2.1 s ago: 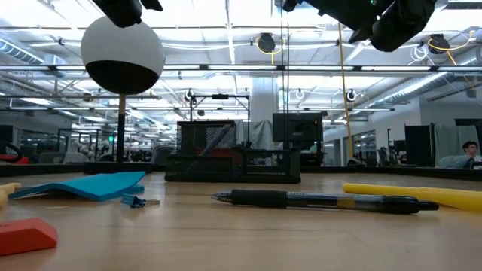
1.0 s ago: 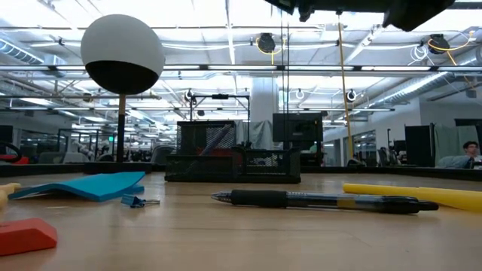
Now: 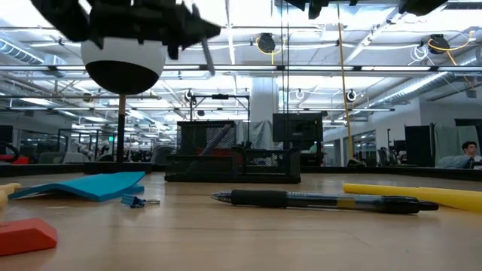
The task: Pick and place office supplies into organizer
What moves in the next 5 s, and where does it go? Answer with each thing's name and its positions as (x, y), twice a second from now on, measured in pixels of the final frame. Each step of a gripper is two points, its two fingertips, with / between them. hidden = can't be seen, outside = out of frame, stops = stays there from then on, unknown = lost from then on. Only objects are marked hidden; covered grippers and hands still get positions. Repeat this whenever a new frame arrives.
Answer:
purple pen: (204, 40) (191, 69) (192, 86) (197, 111) (194, 130) (193, 142) stops
robot's left gripper: (217, 31)/(218, 29) (203, 62)/(204, 61) (209, 82)/(209, 81) (213, 94)/(214, 92) (213, 94)/(214, 92) (213, 93)/(214, 91) (211, 58)/(211, 55) (201, 19)/(200, 15) outside stops

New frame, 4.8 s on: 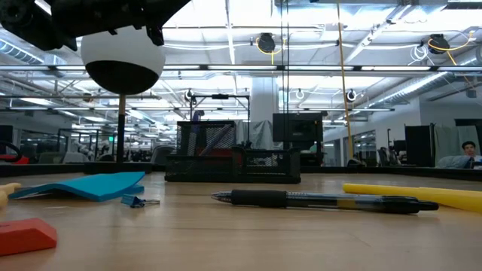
black gel pen: (325, 201) (325, 201) (325, 201) (325, 201) (325, 201) (325, 201) (317, 202) (314, 203) (306, 191) (290, 157) (253, 101)
robot's left gripper: outside outside outside outside (192, 4)/outside stops
robot's right gripper: outside outside (264, 6)/(263, 15) (310, 68)/(306, 75) (365, 135)/(354, 142) (375, 143)/(366, 147) (398, 190)/(387, 191) (415, 232)/(401, 230) (408, 233)/(404, 232) (365, 167)/(363, 168) (302, 113)/(301, 113)

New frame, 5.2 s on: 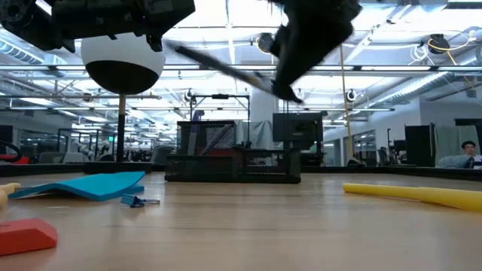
black gel pen: (233, 72) (224, 72) (226, 71) (238, 67) (239, 90) (236, 104) (218, 120) (210, 125) (206, 134) (206, 142) (206, 142)
robot's right gripper: (275, 85)/(274, 85) (262, 90)/(262, 90) (258, 81)/(258, 80) (264, 63)/(263, 62) (261, 77)/(260, 76) (258, 86)/(257, 86) (240, 101)/(240, 101) (228, 97)/(227, 96) (229, 99)/(224, 95) (234, 98)/(226, 91) (241, 72)/(238, 64)

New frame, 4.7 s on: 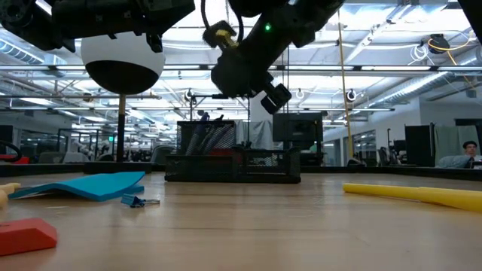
robot's left gripper: (193, 5)/(191, 1) (193, 5)/(191, 1) (193, 5)/(191, 1) (193, 5)/(191, 1) (193, 6)/(192, 1) (195, 1)/outside outside outside outside stops
robot's right gripper: (238, 92)/(231, 85) (243, 58)/(243, 50) (238, 37)/(241, 36) (260, 22)/(262, 24) (260, 4)/(262, 10) (272, 2)/(274, 8) outside outside (296, 10)/(304, 20) (284, 47)/(293, 55) (373, 75)/(383, 77)

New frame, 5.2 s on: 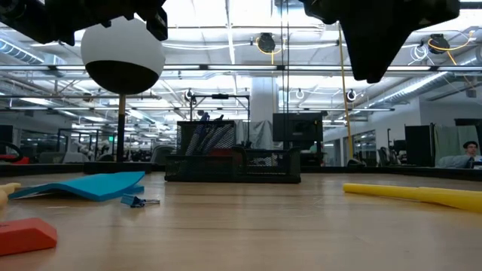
robot's right gripper: (365, 77)/(374, 79) (322, 60)/(331, 66) outside/(266, 14) outside (360, 67)/(367, 76) (446, 140)/(448, 140) (429, 166)/(433, 165) (407, 168)/(421, 165) (393, 168)/(408, 166) (399, 194)/(411, 188) (398, 195)/(403, 193)

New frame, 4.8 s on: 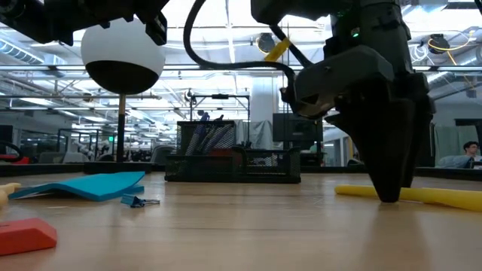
yellow highlighter: (423, 196) (417, 196) (407, 182) (357, 185) (310, 194) stops
robot's right gripper: (397, 196)/(407, 192) (399, 194)/(400, 194) (401, 190)/(402, 190) (319, 118)/(319, 119) (279, 102)/(279, 102) (291, 106)/(292, 106) (332, 123)/(332, 123) (359, 122)/(359, 122) (332, 147)/(338, 153) (336, 172)/(344, 176) (354, 222)/(360, 219)

